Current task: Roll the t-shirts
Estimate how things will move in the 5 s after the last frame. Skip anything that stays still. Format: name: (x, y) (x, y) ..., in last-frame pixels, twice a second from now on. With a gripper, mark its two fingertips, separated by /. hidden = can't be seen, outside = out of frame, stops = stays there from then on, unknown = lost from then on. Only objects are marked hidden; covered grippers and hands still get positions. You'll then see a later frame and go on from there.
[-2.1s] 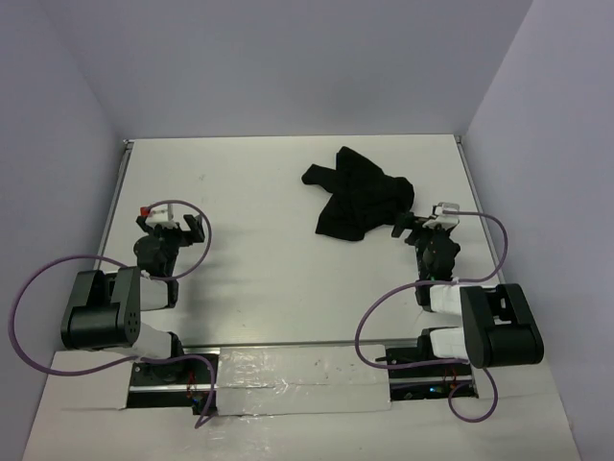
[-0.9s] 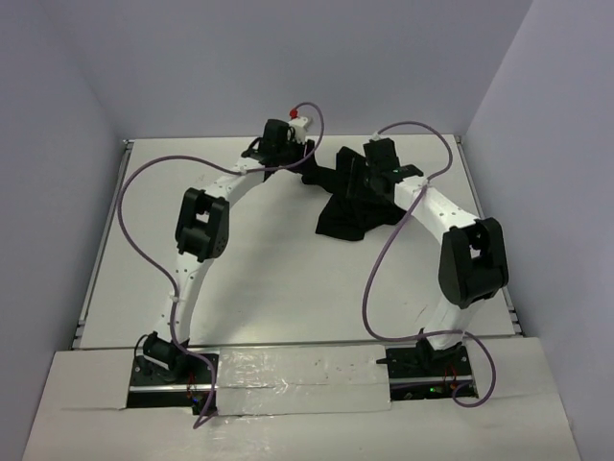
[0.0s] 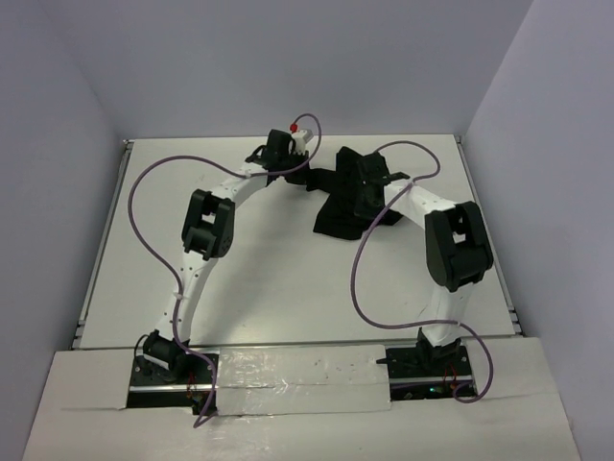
black t-shirt: (357, 195) (335, 172) (287, 105) (288, 128) (283, 114) (290, 173) (284, 190) (280, 191) (281, 194) (283, 200) (289, 205)
robot's left gripper: (314, 182)/(314, 182) (245, 124)/(245, 124) (163, 45)/(163, 45) (172, 93)/(172, 93) (182, 87)/(182, 87) (232, 232)/(232, 232) (210, 230)/(210, 230) (207, 232)/(207, 232) (205, 232)/(206, 232) (197, 243)/(208, 252) (187, 218)/(198, 225)
robot's right gripper: (362, 217)/(362, 217) (412, 154)/(412, 154) (404, 112)/(404, 112) (393, 138)/(393, 138) (386, 120)/(387, 120) (379, 210)/(396, 213) (305, 184)/(322, 184) (288, 208)/(303, 204) (310, 219)/(310, 219) (340, 249)/(340, 249) (350, 264)/(350, 264)

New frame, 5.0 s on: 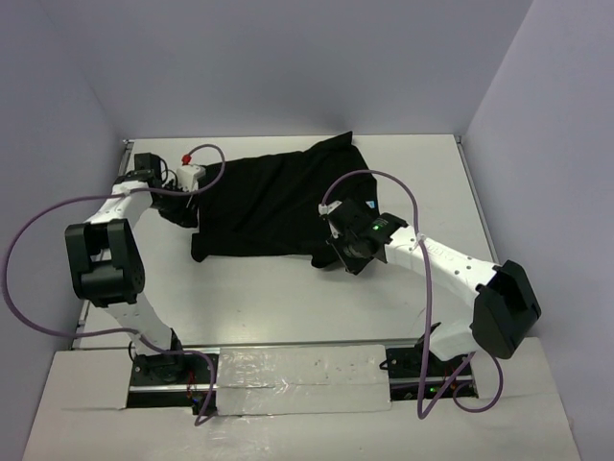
black t-shirt: (289, 205) (289, 205) (288, 204) (286, 200) (271, 93) (279, 124) (289, 204) (288, 217) (289, 219) (290, 211) (289, 206)
robot's left gripper: (185, 218)/(198, 225) (195, 232)/(203, 240) (197, 246)/(198, 247) (189, 215)/(189, 215) (147, 29)/(147, 29) (168, 96)/(168, 96) (189, 248)/(189, 248) (184, 270)/(184, 270) (187, 258)/(187, 258) (188, 229)/(188, 229) (193, 219)/(193, 219)
robot's right gripper: (350, 264)/(350, 264) (351, 263)/(351, 263) (355, 262)/(355, 262) (370, 238)/(370, 238) (389, 59)/(389, 59) (383, 103)/(383, 103) (351, 261)/(351, 261) (363, 284)/(363, 284) (376, 270)/(376, 270) (367, 223)/(367, 223) (368, 205)/(368, 205)

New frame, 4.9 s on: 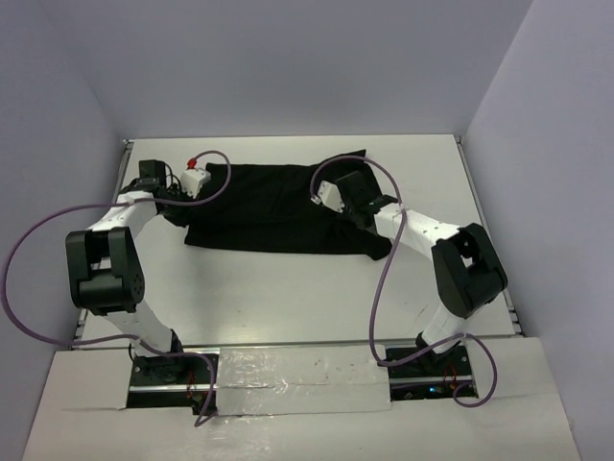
black t-shirt: (289, 206) (288, 206) (288, 206) (288, 206) (288, 206) (290, 206) (292, 205) (292, 205) (291, 206) (291, 218) (289, 234)
robot's left gripper: (193, 221)/(193, 221) (193, 220)/(193, 220) (179, 209)/(197, 215) (185, 230)/(203, 230) (189, 236)/(205, 235) (198, 234)/(198, 234) (197, 234)/(197, 234) (195, 234)/(200, 234) (196, 235)/(199, 235) (195, 238)/(195, 238) (188, 278)/(189, 279)
robot's right gripper: (370, 208)/(370, 208) (365, 202)/(365, 202) (365, 172)/(378, 162) (357, 235)/(369, 237) (359, 236)/(371, 239) (368, 239)/(368, 239) (380, 219)/(380, 219) (378, 228)/(392, 230) (377, 247)/(392, 251) (383, 250)/(383, 250) (390, 282)/(390, 282)

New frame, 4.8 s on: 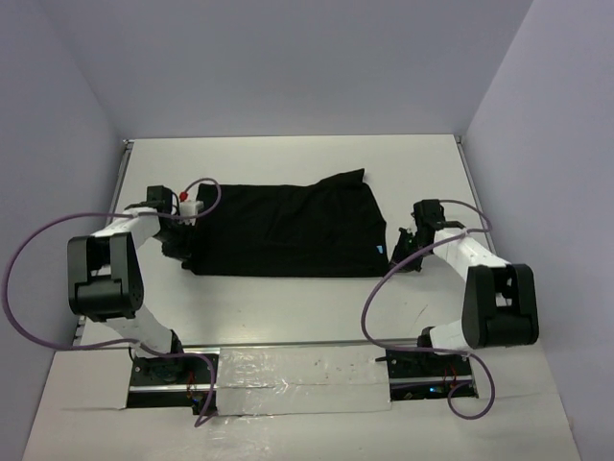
black t-shirt: (291, 230) (288, 240) (286, 246) (286, 246) (286, 246) (286, 246) (285, 251) (283, 261) (282, 264) stops
robot's left gripper: (191, 262)/(191, 262) (177, 283)/(196, 286) (159, 184)/(180, 185) (182, 199)/(200, 195) (194, 198)/(204, 196) (201, 202)/(201, 202) (192, 198)/(192, 198) (192, 235)/(192, 235) (189, 233)/(189, 233) (185, 246)/(190, 247) (171, 236)/(192, 240)
robot's right gripper: (388, 270)/(388, 270) (387, 275)/(407, 284) (383, 178)/(400, 187) (357, 172)/(370, 182) (345, 174)/(357, 184) (351, 184)/(351, 184) (361, 199)/(361, 199) (360, 252)/(360, 252) (365, 258)/(365, 258) (356, 272)/(367, 273) (361, 260)/(379, 261)

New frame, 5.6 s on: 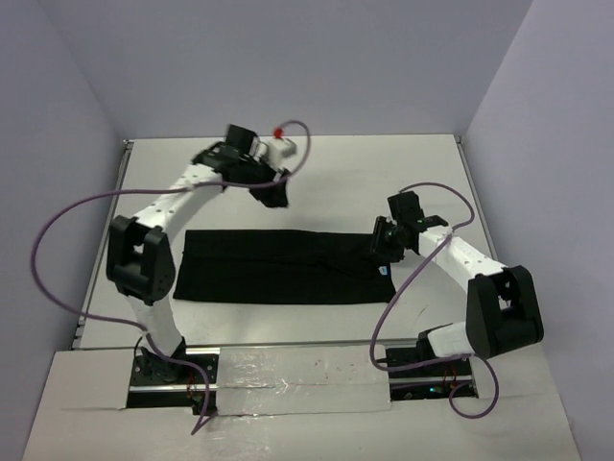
robot's left gripper: (276, 194)/(286, 204) (323, 232)/(331, 242) (332, 252)/(333, 253) (328, 250)/(328, 250) (328, 249)/(328, 249) (324, 255)/(326, 259) (318, 266)/(320, 272) (308, 252)/(309, 258) (266, 227)/(272, 231) (253, 227)/(260, 231) (246, 224)/(253, 228)
robot's right gripper: (367, 256)/(376, 259) (368, 261)/(374, 264) (370, 264)/(371, 264) (375, 256)/(375, 256) (374, 255)/(374, 255) (370, 272)/(371, 273) (363, 288)/(368, 289) (364, 255)/(364, 255) (350, 259)/(350, 259) (340, 285)/(340, 285) (334, 273)/(334, 273)

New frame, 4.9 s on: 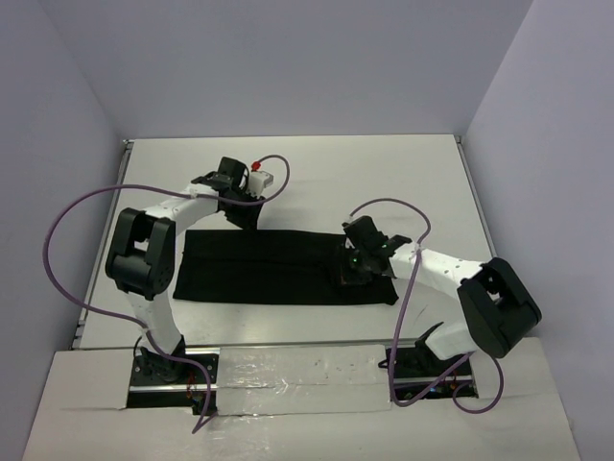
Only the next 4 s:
robot's left gripper: (249, 225)/(256, 229) (251, 222)/(257, 225) (321, 255)/(328, 261) (319, 260)/(325, 265) (321, 268)/(321, 268) (312, 278)/(312, 278) (307, 272)/(311, 277) (308, 265)/(312, 269) (309, 268)/(314, 272)
robot's right gripper: (337, 284)/(337, 284) (331, 269)/(331, 269) (353, 266)/(353, 266) (355, 265)/(355, 265) (357, 267)/(357, 267) (359, 266)/(359, 266) (360, 262)/(363, 263) (351, 289)/(361, 294) (347, 297)/(351, 299)

